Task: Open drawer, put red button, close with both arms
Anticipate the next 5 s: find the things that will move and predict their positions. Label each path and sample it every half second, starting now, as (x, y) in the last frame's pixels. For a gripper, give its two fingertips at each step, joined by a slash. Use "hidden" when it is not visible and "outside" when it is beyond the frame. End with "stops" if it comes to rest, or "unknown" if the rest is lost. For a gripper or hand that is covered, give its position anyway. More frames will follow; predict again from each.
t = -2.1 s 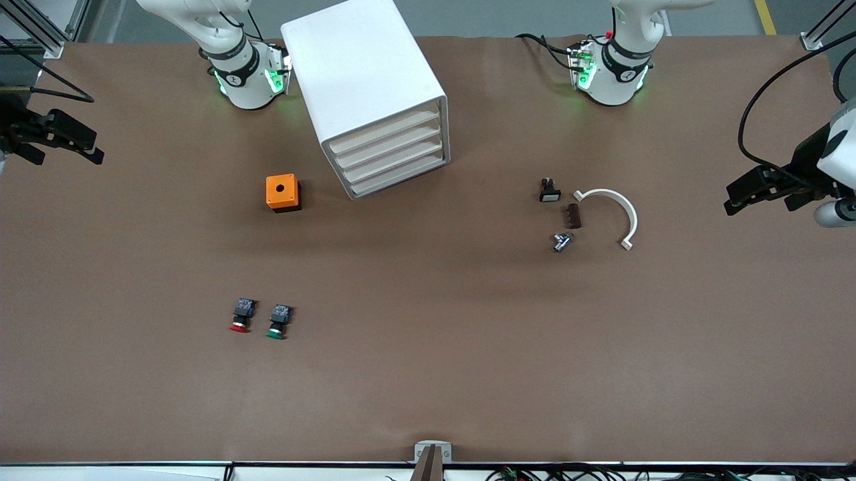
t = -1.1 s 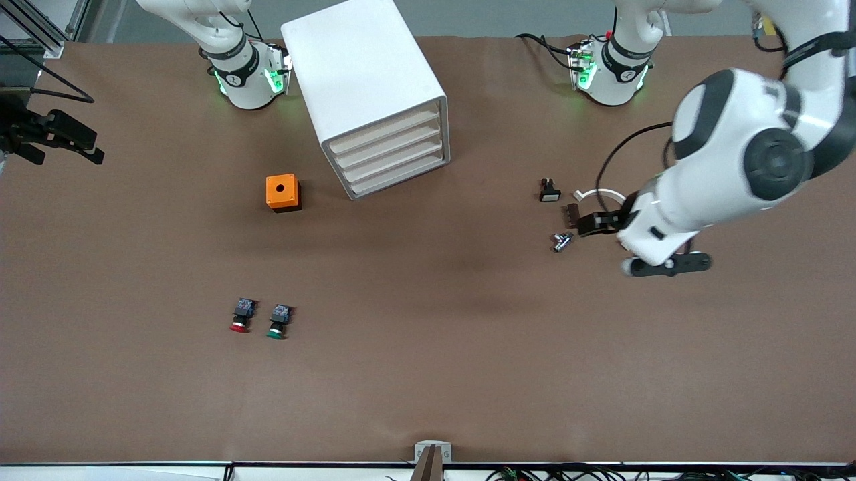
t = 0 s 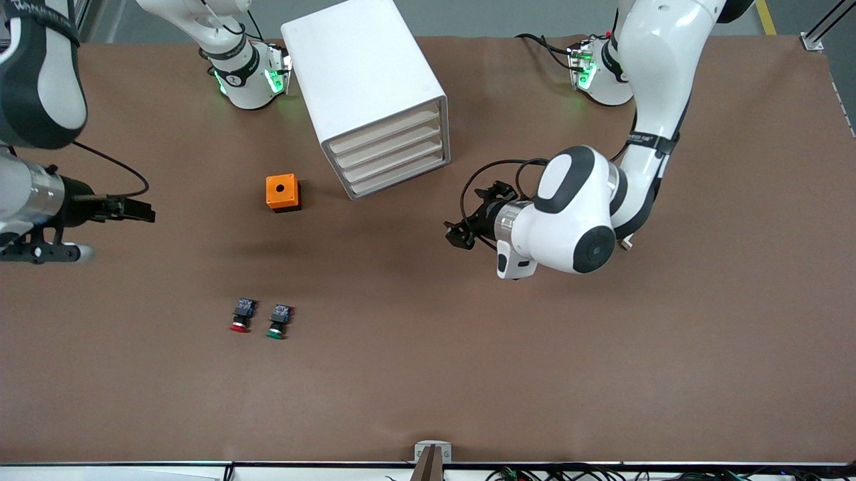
red push button: (242, 315) (242, 315) (242, 315) (242, 315) (242, 315) (240, 312) (237, 309) (238, 301) (260, 267) (304, 230) (350, 205)
white drawer: (369, 112) (369, 112) (369, 112) (369, 112) (369, 112) (369, 112) (369, 112) (370, 113) (376, 123) (390, 149) (398, 165)
robot's left gripper: (446, 224)/(472, 193) (419, 217)/(428, 180) (417, 188)/(422, 156) (414, 172)/(415, 151) (414, 152)/(414, 138) (411, 140)/(411, 127) (409, 129)/(409, 123) (409, 123)/(409, 120) (417, 138)/(416, 135) (432, 164)/(432, 161) (448, 184)/(448, 180)
robot's right gripper: (106, 218)/(152, 218) (155, 260)/(197, 266) (192, 296)/(228, 304) (215, 306)/(249, 316) (224, 309)/(256, 318) (236, 311)/(251, 315) (236, 311)/(250, 315) (229, 297)/(244, 303) (256, 257)/(270, 267) (303, 219)/(316, 231) (350, 194)/(360, 207)

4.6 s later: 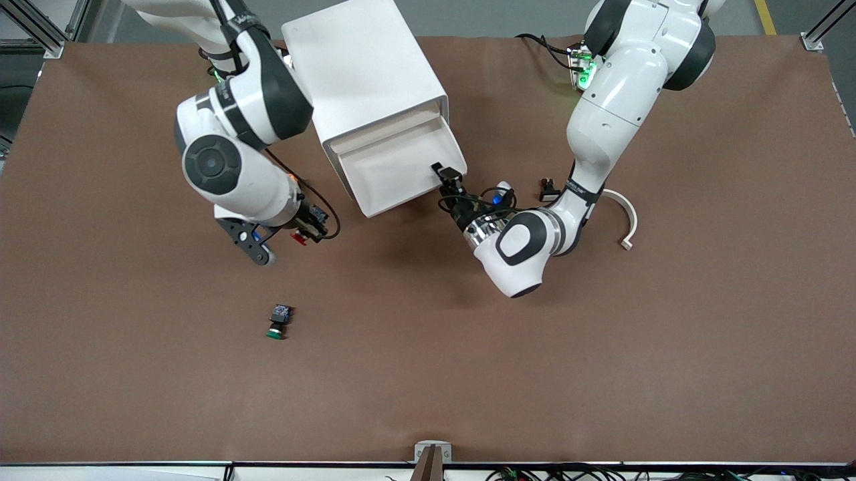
red push button: (309, 226) (355, 202) (392, 186) (419, 175) stops
white drawer: (392, 152) (399, 166) stops
robot's left gripper: (434, 166)/(434, 163) (449, 184)/(449, 181) (448, 193)/(449, 179) (446, 226)/(458, 194) (466, 262)/(484, 226) (483, 289)/(504, 256) (494, 308)/(514, 276) (489, 312)/(512, 281) (492, 314)/(514, 283) (489, 312)/(512, 282) (478, 313)/(503, 285)
robot's right gripper: (308, 215)/(321, 228) (355, 191)/(365, 205) (401, 173)/(409, 186) (422, 166)/(429, 179) (423, 163)/(433, 180) (396, 166)/(422, 194) (262, 198)/(304, 214) (124, 222)/(172, 222) (67, 221)/(118, 222) (40, 214)/(96, 215) (41, 209)/(95, 211)

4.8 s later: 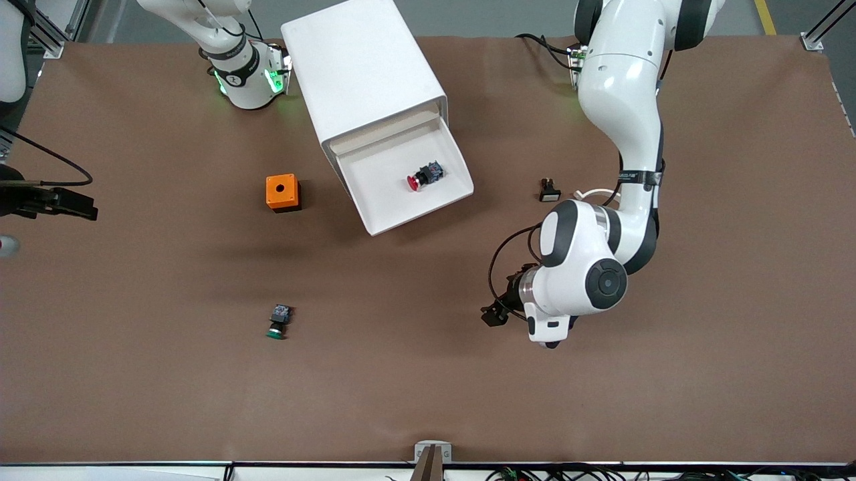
white drawer: (400, 168) (400, 168) (400, 168) (395, 161) (383, 139) (374, 122) (372, 118) stops
robot's left gripper: (484, 311)/(508, 281) (464, 303)/(492, 278) (430, 268)/(459, 245) (406, 232)/(436, 211) (385, 206)/(417, 189) (368, 178)/(400, 164) (361, 171)/(393, 156) (381, 210)/(414, 193) (475, 247)/(514, 227) (636, 240)/(681, 228) (715, 220)/(763, 214)
robot's right gripper: (37, 213)/(93, 215) (45, 206)/(98, 209) (43, 206)/(95, 209) (30, 199)/(83, 201) (21, 182)/(76, 184) (27, 175)/(82, 176) (37, 177)/(92, 176) (41, 176)/(96, 175) stops

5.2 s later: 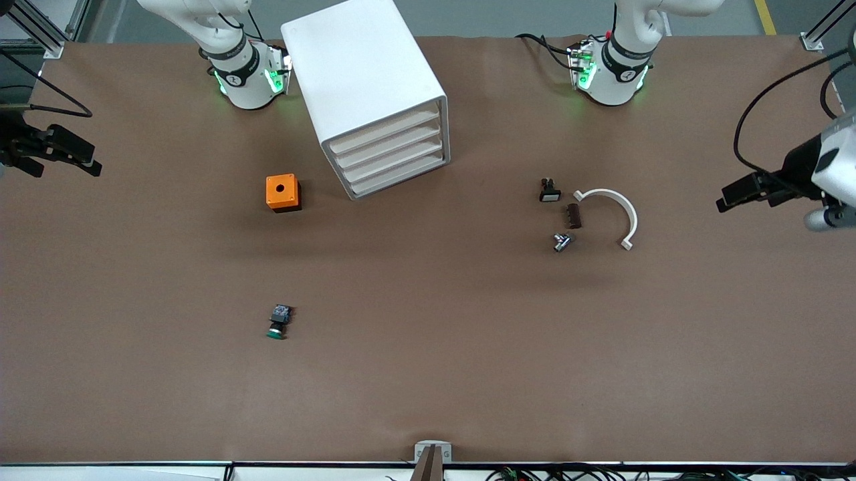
robot's left gripper: (720, 208)/(766, 203) (717, 188)/(766, 187) (726, 195)/(781, 193) (720, 202)/(775, 200) (718, 207)/(773, 205) (730, 209)/(784, 206) (733, 212)/(786, 209) stops

